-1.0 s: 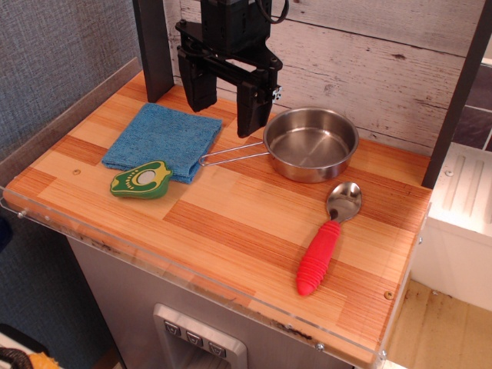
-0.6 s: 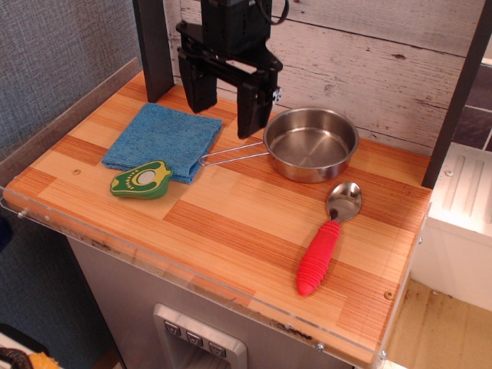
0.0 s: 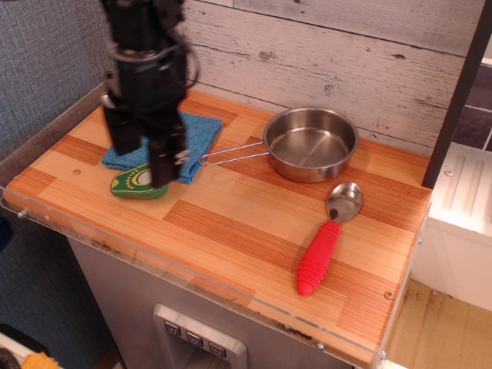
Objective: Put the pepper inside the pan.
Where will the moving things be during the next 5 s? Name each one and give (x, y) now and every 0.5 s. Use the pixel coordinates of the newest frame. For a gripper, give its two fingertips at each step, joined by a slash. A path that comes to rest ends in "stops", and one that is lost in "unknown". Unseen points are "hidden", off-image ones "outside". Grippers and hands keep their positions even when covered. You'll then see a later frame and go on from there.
green and yellow toy pepper: (141, 181) (142, 181) (144, 181) (130, 179) (120, 184) (118, 184) (118, 184) (121, 185) (125, 187) (154, 176) (222, 121)
black robot gripper: (128, 151)/(163, 184) (123, 163)/(160, 193) (157, 178)/(194, 204) (147, 173)/(183, 200) (140, 171)/(178, 198) (137, 139)/(172, 170) (110, 155)/(143, 184) (106, 173)/(138, 198) (113, 184)/(141, 205) (141, 173)/(171, 196) (207, 117)/(245, 139)

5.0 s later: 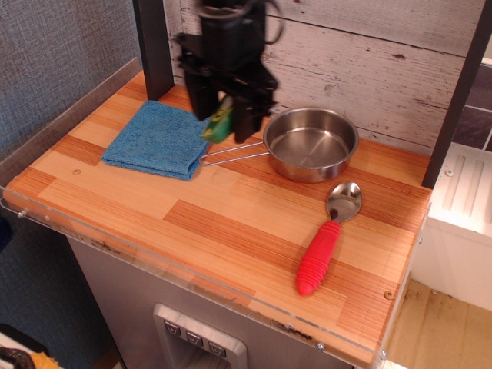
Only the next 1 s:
green and yellow toy pepper: (222, 121) (300, 126) (304, 137)
black robot gripper: (207, 117)/(245, 139) (279, 124)/(318, 144) (279, 116)/(326, 138)

